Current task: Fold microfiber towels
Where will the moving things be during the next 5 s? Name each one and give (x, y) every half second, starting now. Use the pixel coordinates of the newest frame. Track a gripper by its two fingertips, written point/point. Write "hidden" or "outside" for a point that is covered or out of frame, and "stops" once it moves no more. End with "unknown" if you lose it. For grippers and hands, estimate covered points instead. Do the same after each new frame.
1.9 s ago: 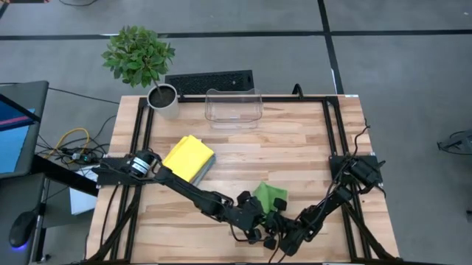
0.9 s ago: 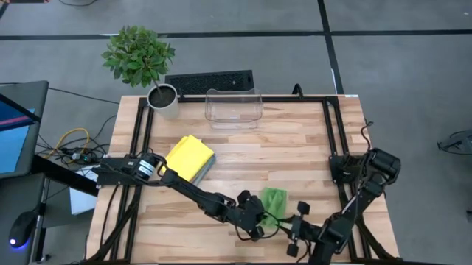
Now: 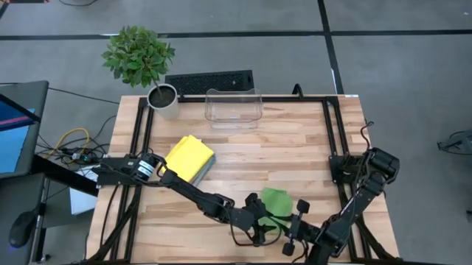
robot's left gripper: (273, 216)/(276, 228) (266, 215)/(268, 224) (258, 213)/(258, 223) (255, 211)/(256, 222) (255, 211)/(256, 222) (255, 210)/(256, 221) (252, 209)/(253, 220) (262, 200)/(263, 211) (272, 186)/(271, 198) (272, 184)/(270, 195) (270, 187)/(270, 193)
robot's right gripper: (272, 219)/(273, 216) (279, 232)/(279, 230) (281, 244)/(281, 238) (282, 242)/(283, 233) (281, 237)/(282, 230) (283, 219)/(284, 219) (278, 214)/(278, 214) (279, 223)/(280, 222) stops

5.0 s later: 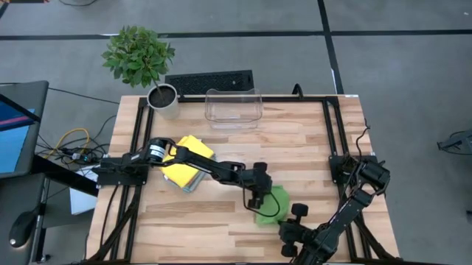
green microfiber towel: (272, 205) (271, 204) (269, 202) (267, 199) (265, 198) (265, 198) (264, 198) (264, 198) (261, 197) stops
robot's left gripper: (270, 187)/(270, 193) (268, 190)/(268, 190) (266, 183)/(266, 183) (254, 181)/(254, 182) (258, 177)/(258, 179) (260, 197)/(260, 204) (259, 216)/(258, 223) (257, 217)/(256, 224) (257, 217)/(256, 224) (254, 216)/(253, 224) (255, 206)/(255, 213)
robot's right gripper: (279, 222)/(279, 222) (279, 223)/(279, 222) (279, 223)/(279, 221) (277, 220)/(277, 218) (283, 213)/(287, 206) (292, 192)/(300, 184) (283, 192)/(288, 185) (278, 194)/(282, 188) (270, 183)/(270, 183) (262, 183)/(263, 182) (257, 187)/(259, 183)

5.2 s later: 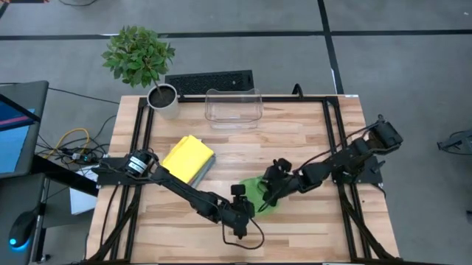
robot's left gripper: (253, 205)/(253, 212) (255, 201)/(255, 209) (252, 206)/(253, 213) (256, 205)/(256, 213) (251, 189)/(252, 195) (249, 189)/(251, 196) (252, 189)/(254, 196) (247, 189)/(249, 196) (255, 184)/(258, 194) (248, 187)/(249, 192) (247, 186)/(248, 191)
robot's right gripper: (261, 183)/(263, 179) (258, 189)/(260, 184) (262, 187)/(265, 182) (262, 206)/(264, 201) (263, 209)/(265, 204) (257, 214)/(258, 210) (256, 213)/(257, 210) (257, 220)/(257, 217) (273, 209)/(275, 201) (267, 209)/(270, 202) (271, 211)/(274, 204)

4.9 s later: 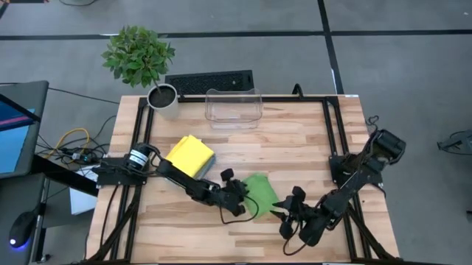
green microfiber towel: (260, 195) (258, 195) (256, 195) (256, 195) (255, 195) (255, 194) (255, 194) (243, 189) (218, 176) (188, 161) (187, 162)
robot's left gripper: (246, 186)/(248, 191) (247, 185)/(251, 196) (233, 190)/(243, 198) (238, 198)/(249, 202) (241, 195)/(251, 197) (243, 192)/(251, 193) (246, 189)/(247, 190) (237, 185)/(237, 185) (213, 172)/(213, 172) (182, 156)/(182, 156) (178, 152)/(178, 152)
robot's right gripper: (270, 211)/(272, 204) (281, 210)/(285, 200) (274, 195)/(280, 186) (268, 189)/(274, 180) (261, 193)/(267, 183) (257, 193)/(263, 184) (257, 190)/(260, 187) (249, 190)/(249, 189) (223, 178)/(223, 178) (187, 169)/(187, 168) (183, 170)/(184, 169)

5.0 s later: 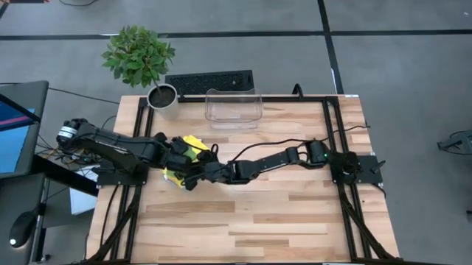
robot's left gripper: (178, 152)/(178, 152) (177, 146)/(182, 155) (176, 148)/(183, 156) (181, 164)/(184, 167) (173, 171)/(174, 172) (179, 165)/(180, 165) (175, 169)/(176, 170) (164, 166)/(173, 175) (162, 155)/(174, 162) (159, 159)/(171, 162) (158, 146)/(169, 148)
robot's right gripper: (183, 170)/(184, 169) (187, 177)/(193, 170) (204, 163)/(210, 153) (195, 160)/(201, 152) (198, 156)/(205, 149) (189, 145)/(196, 137) (186, 152)/(191, 145) (186, 152)/(192, 145) (205, 150)/(211, 141) (201, 156)/(209, 145) (225, 175)/(230, 161)

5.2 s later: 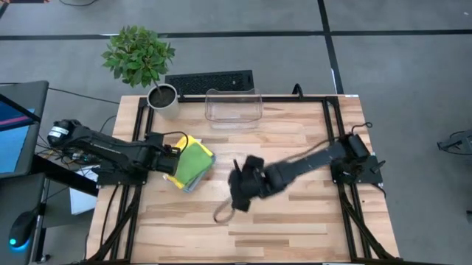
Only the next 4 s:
green microfiber towel: (190, 164) (199, 173) (220, 188) (232, 193) (232, 192) (232, 192) (232, 192) (232, 190) (231, 186)
stack of folded yellow, grey and blue towels: (188, 163) (198, 171) (220, 183) (232, 186) (232, 185) stops
robot's left gripper: (160, 144)/(167, 146) (185, 159)/(186, 159) (225, 169)/(225, 169) (224, 160)/(226, 162) (199, 166)/(206, 172) (198, 183)/(206, 186) (204, 190)/(212, 191) (203, 193)/(212, 192) (212, 187)/(221, 185)
robot's right gripper: (233, 188)/(238, 173) (256, 211)/(262, 196) (262, 210)/(270, 197) (264, 198)/(274, 185) (275, 186)/(285, 174) (266, 187)/(274, 181) (253, 188)/(262, 182) (249, 187)/(258, 183) (245, 180)/(254, 177)

